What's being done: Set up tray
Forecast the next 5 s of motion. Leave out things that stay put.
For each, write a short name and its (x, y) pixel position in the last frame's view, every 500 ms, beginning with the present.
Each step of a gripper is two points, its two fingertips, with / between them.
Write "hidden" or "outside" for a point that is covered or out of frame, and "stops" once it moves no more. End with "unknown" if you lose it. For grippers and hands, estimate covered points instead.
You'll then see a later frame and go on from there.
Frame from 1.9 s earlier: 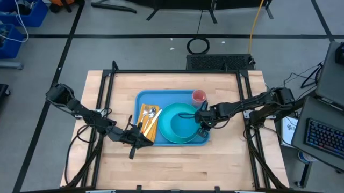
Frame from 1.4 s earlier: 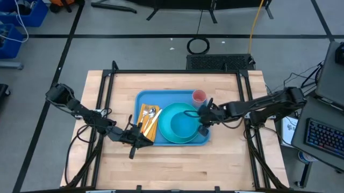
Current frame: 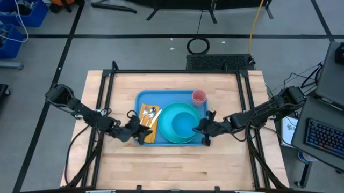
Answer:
robot's left gripper: (151, 128)/(153, 131) (147, 130)/(148, 132) (147, 132)/(148, 134) (146, 134)/(148, 135) (147, 135)/(150, 138) (144, 133)/(147, 135) (144, 136)/(148, 139) (145, 134)/(149, 136) (149, 135)/(152, 138) (149, 135)/(151, 136) (150, 133)/(152, 133)
robot's right gripper: (195, 128)/(195, 128) (197, 130)/(197, 130) (192, 136)/(192, 135) (193, 141)/(192, 136) (193, 141)/(192, 137) (193, 141)/(192, 137) (193, 142)/(193, 138) (193, 142)/(193, 138) (194, 145)/(193, 140) (194, 146)/(193, 141) (195, 149)/(194, 144)

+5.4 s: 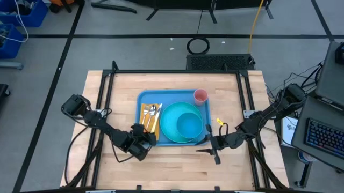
robot's left gripper: (151, 132)/(153, 132) (150, 132)/(152, 132) (152, 133)/(158, 134) (154, 140)/(159, 145) (145, 138)/(147, 151) (141, 142)/(134, 156) (136, 128)/(132, 140) (139, 125)/(136, 137) (143, 110)/(143, 121) (137, 105)/(137, 116) (136, 108)/(136, 119)
robot's right gripper: (195, 150)/(194, 145) (196, 153)/(195, 148) (198, 155)/(196, 150) (199, 158)/(198, 153) (201, 151)/(200, 146) (214, 142)/(213, 138) (216, 127)/(216, 126) (214, 127)/(214, 127) (213, 112)/(213, 112) (218, 109)/(218, 109) (217, 111)/(217, 111)

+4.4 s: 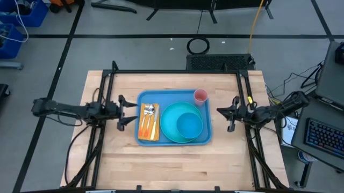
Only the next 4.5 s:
blue bowl: (190, 125) (190, 125) (190, 125) (189, 124) (185, 118) stops

